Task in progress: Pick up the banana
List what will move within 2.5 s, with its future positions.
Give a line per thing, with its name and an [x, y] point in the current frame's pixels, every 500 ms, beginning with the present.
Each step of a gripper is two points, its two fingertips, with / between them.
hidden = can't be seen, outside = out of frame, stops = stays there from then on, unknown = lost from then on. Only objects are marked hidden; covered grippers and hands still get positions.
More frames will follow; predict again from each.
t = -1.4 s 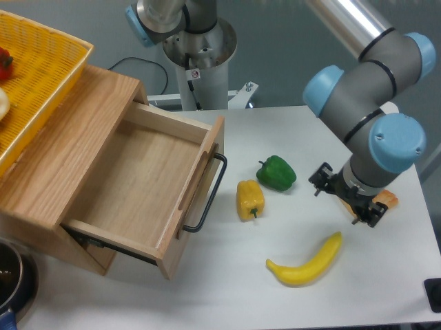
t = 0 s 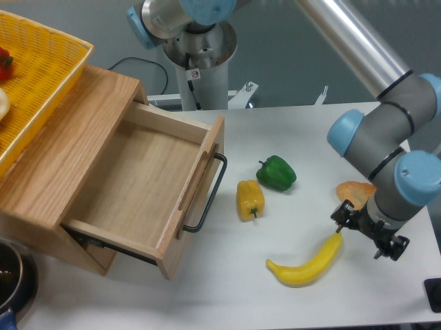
gripper: [378, 254]/[342, 230] [364, 262]/[330, 238] [349, 249]/[318, 225] [345, 253]/[314, 228] [340, 257]/[314, 236] [330, 251]/[322, 246]

